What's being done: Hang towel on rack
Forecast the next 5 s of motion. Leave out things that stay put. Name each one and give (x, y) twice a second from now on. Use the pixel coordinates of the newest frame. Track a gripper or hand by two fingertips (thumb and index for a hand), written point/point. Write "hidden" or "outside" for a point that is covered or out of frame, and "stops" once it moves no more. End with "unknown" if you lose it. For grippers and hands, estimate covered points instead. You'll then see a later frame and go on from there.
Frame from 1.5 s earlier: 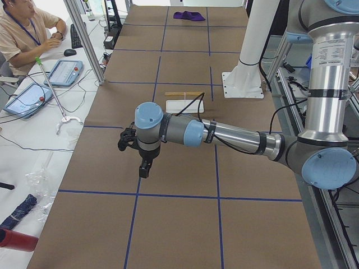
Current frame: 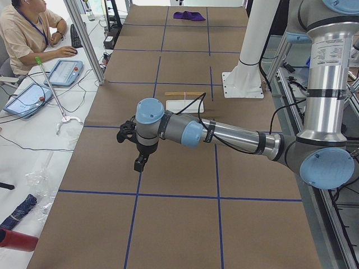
purple towel: (189, 16) (189, 16) (189, 16) (187, 17) (182, 17) (173, 17) (170, 26) (170, 37) (170, 48) hidden (173, 59)
left gripper: (137, 171)/(139, 169) (137, 171)/(139, 168) (137, 170)/(139, 167) (136, 169)/(138, 166) (133, 164)/(135, 161) (122, 149)/(123, 146) (127, 133)/(129, 130) (139, 116)/(140, 114) (150, 100)/(152, 98) (160, 82)/(162, 80) (169, 63)/(171, 61)
right gripper: outside outside (187, 15)/(190, 15) (185, 13)/(187, 13) (181, 10)/(183, 10) outside outside outside (168, 32)/(171, 32) (170, 35)/(173, 35) (172, 36)/(174, 36)
hand (person's left) on the right: (51, 39)/(52, 44) (48, 38)/(48, 42) (46, 36)/(45, 40) (58, 30)/(59, 31) (73, 23)/(76, 22) stops

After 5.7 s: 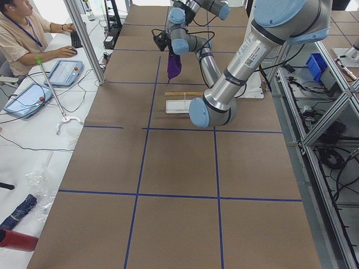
purple towel: (174, 59) (175, 59) (176, 59) (177, 60) (177, 60) (177, 60) (177, 67) (177, 76) (177, 84) (176, 90) (175, 96)
left gripper: (171, 54)/(173, 53) (171, 56)/(174, 54) (171, 58)/(174, 56) (172, 59)/(174, 57) (172, 59)/(175, 58) (173, 59)/(175, 58) (174, 64)/(176, 63) (175, 70)/(177, 69) (177, 76)/(178, 75) (176, 90)/(177, 88) (174, 105)/(176, 103)
right gripper: (176, 36)/(178, 36) (177, 35)/(179, 36) (179, 35)/(181, 35) (179, 35)/(182, 35) (179, 34)/(182, 36) (179, 34)/(183, 36) (179, 34)/(183, 35) (179, 34)/(182, 34) (178, 33)/(182, 33) (177, 29)/(180, 29) (176, 25)/(179, 25)
hand (person's right) on the left: (71, 47)/(77, 50) (71, 47)/(77, 50) (71, 48)/(77, 50) (68, 46)/(74, 48) (64, 42)/(69, 45) (60, 39)/(64, 42) stops
hand (person's left) on the right: (72, 30)/(76, 29) (72, 32)/(77, 31) (73, 34)/(78, 33) (69, 35)/(74, 35) (64, 36)/(68, 38) (58, 38)/(61, 40) stops

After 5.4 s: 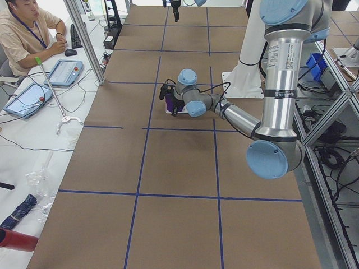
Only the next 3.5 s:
left gripper: (173, 116)/(175, 114) (159, 140)/(160, 138) (149, 162)/(151, 159) (156, 178)/(157, 175) (163, 194)/(164, 190) (167, 204)/(168, 200) stops
right gripper: (176, 22)/(178, 21) (178, 13)/(180, 13) (179, 6)/(181, 6) outside outside outside outside outside

